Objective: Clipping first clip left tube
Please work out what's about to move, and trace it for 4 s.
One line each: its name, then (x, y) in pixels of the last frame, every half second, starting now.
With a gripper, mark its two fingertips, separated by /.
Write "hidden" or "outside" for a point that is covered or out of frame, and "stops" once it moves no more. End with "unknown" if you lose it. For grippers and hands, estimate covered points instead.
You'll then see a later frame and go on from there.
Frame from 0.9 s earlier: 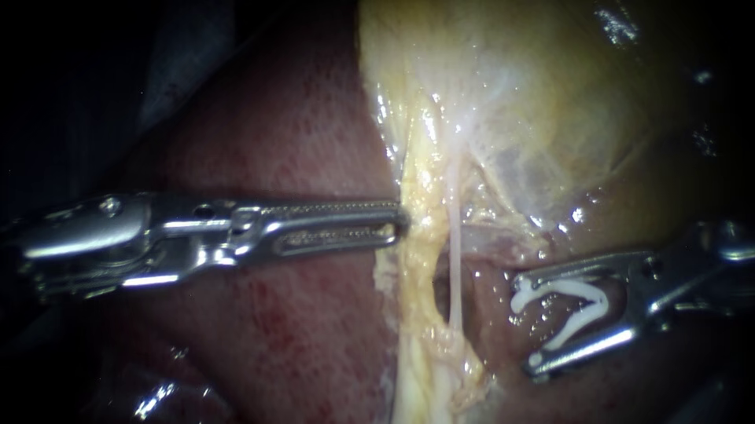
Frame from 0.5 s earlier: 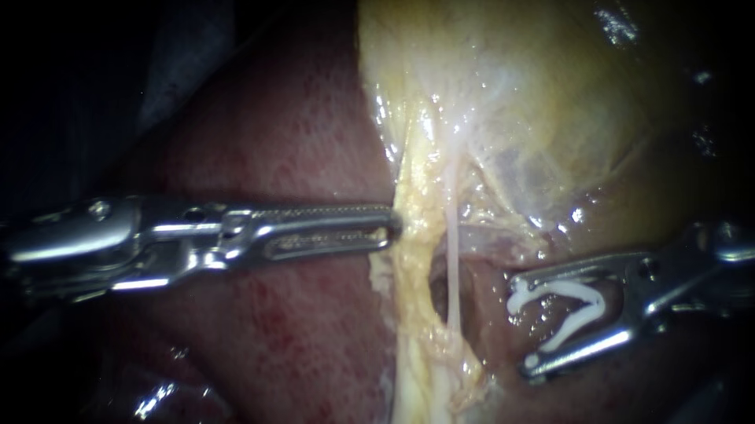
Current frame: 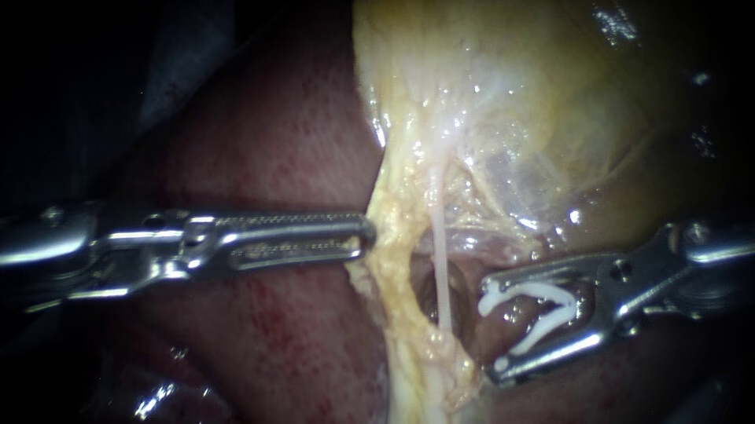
white surgical clip: (528, 319) (478, 306) (462, 306) (443, 311) (418, 331) (398, 343) (390, 346) stops
right gripper: (484, 284)/(490, 378) (435, 274)/(436, 359) (423, 273)/(422, 355) (406, 277)/(403, 359) (381, 303)/(380, 383) (359, 321)/(361, 391) (353, 327)/(352, 388) (351, 345)/(355, 374) (352, 352)/(357, 369)

